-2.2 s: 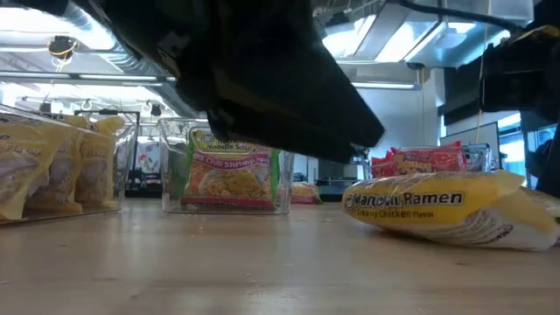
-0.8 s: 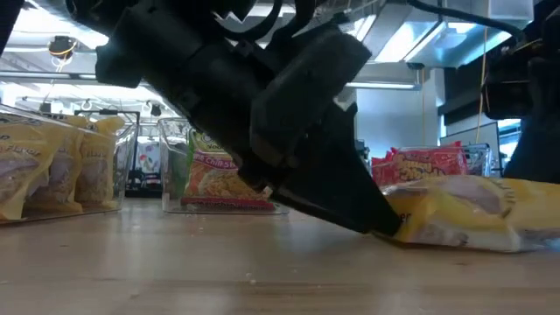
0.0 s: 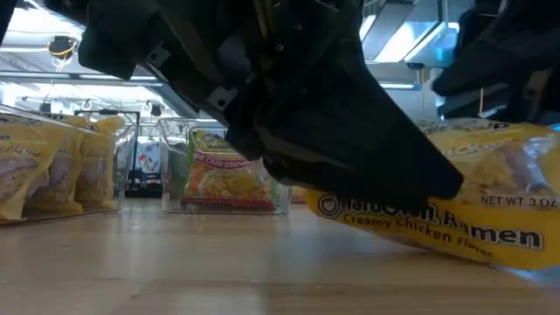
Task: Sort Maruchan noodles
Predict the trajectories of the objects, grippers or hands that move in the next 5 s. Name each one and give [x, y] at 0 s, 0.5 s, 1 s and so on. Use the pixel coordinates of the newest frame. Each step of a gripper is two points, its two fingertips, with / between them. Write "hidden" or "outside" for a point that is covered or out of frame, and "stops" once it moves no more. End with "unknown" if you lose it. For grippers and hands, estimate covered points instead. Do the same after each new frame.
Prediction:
yellow creamy chicken ramen packet: [446, 193] [439, 184] [434, 178] [440, 174] [441, 173] [441, 173] [439, 173] [441, 175] [428, 177] [391, 179] hidden
robot's left gripper: [423, 210]/[453, 200] [421, 195]/[453, 186] [410, 150]/[439, 125] [427, 15]/outside [413, 52]/[436, 6] [388, 122]/[404, 86] [384, 149]/[401, 127] [391, 156]/[408, 133] [389, 155]/[396, 141] [334, 133]/[339, 117] outside
robot's right gripper: [432, 96]/[425, 168] [418, 116]/[411, 152] [416, 120]/[409, 137] [419, 122]/[411, 136] [419, 123]/[410, 135] [412, 123]/[404, 134] [413, 123]/[405, 133] [415, 119]/[406, 130] [421, 113]/[404, 135] outside/[453, 54] outside/[461, 44]

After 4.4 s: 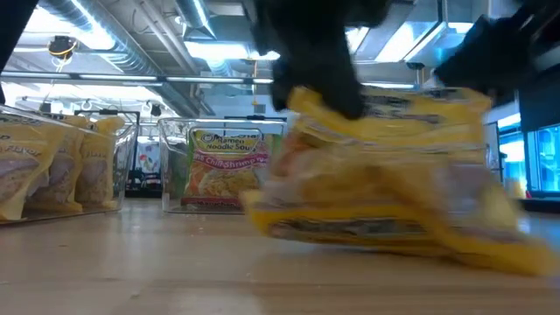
yellow creamy chicken ramen packet: [391, 179] hidden hidden [0, 26] [0, 110] [0, 140] [0, 149] stops
robot's left gripper: [353, 139]/[360, 123] [253, 20]/outside outside outside outside outside outside [107, 20]/outside [182, 51]/[182, 44] [206, 68]/[211, 62] [209, 61]/[215, 52]
robot's right gripper: [490, 12]/[435, 78] outside/[460, 44] outside/[458, 48] outside/[440, 58] [467, 3]/[434, 64] [468, 5]/[434, 64] [485, 4]/[443, 67] [376, 82]/[375, 104] [323, 117]/[324, 117] [293, 154]/[294, 154] [293, 186]/[293, 186]

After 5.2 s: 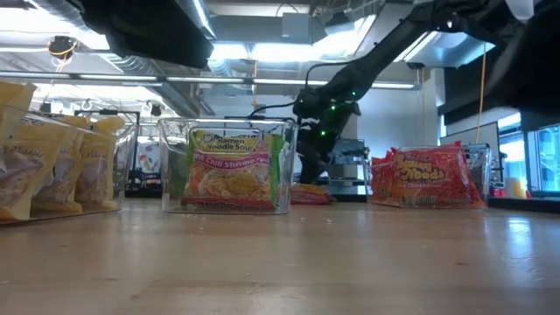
pink and green lime chili shrimp ramen packet: [304, 194] [318, 194] [311, 195] [322, 195] [334, 195] [350, 197] [366, 198] [383, 200] [424, 205] [429, 211] [429, 212]
robot's left gripper: [209, 62]/[214, 53] [207, 64]/[211, 53] [207, 64]/[211, 52] [207, 64]/[211, 52] [207, 63]/[211, 51] [204, 63]/[206, 49] [205, 61]/[208, 46] [205, 56]/[206, 37] [225, 39]/[228, 13] [316, 56]/[329, 26] [407, 180]/[441, 175]
robot's right gripper: [302, 192]/[302, 192] [314, 190]/[314, 190] [304, 186]/[304, 186] [291, 179]/[291, 179] [320, 193]/[320, 193] [331, 196]/[331, 196] [341, 192]/[341, 192] [348, 198]/[347, 198] [369, 198]/[368, 198] [421, 116]/[420, 116] [469, 198]/[468, 198]

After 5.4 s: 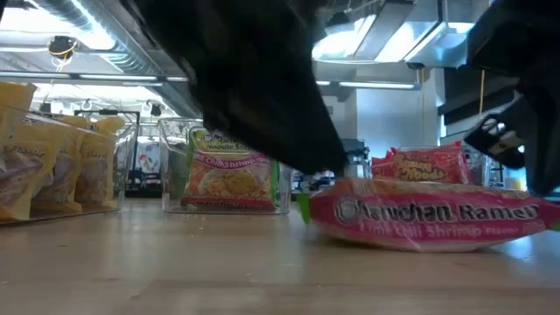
pink and green lime chili shrimp ramen packet: [432, 214] [429, 215] [427, 215] [423, 215] [419, 211] [415, 207] [324, 86] [256, 37] [230, 80] [231, 137] [231, 171]
robot's left gripper: [322, 185]/[344, 185] [380, 126]/[415, 105] [376, 218]/[411, 222] [375, 218]/[409, 222] [375, 220]/[408, 225] [316, 138]/[336, 127] outside outside outside outside outside
robot's right gripper: [540, 191]/[537, 192] [414, 126]/[408, 137] [396, 165]/[386, 202] [397, 175]/[388, 225] [396, 186]/[386, 231] [383, 183]/[377, 202] [334, 118]/[328, 139] [230, 13]/[229, 25] [239, 87]/[241, 88] [240, 140]/[243, 138] [263, 82]/[261, 90]

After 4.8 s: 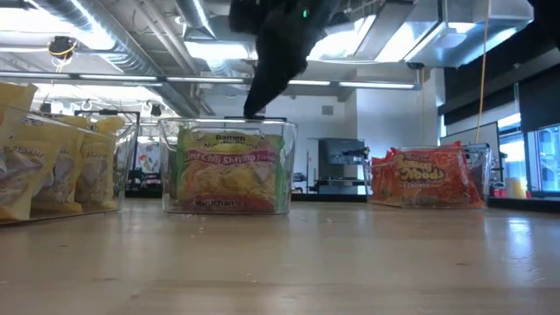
robot's left gripper: outside outside outside [192, 17]/[192, 17] [154, 31]/[154, 31] [145, 51]/[145, 51] [145, 75]/[145, 75] [147, 80]/[147, 80] stops
robot's right gripper: [246, 117]/[248, 118] [322, 63]/[313, 72] [405, 27]/[395, 41] [421, 1]/[421, 1] [419, 21]/[419, 22] [432, 32]/[432, 33] [433, 50]/[433, 50] [445, 65]/[444, 66] [432, 90]/[432, 91] stops

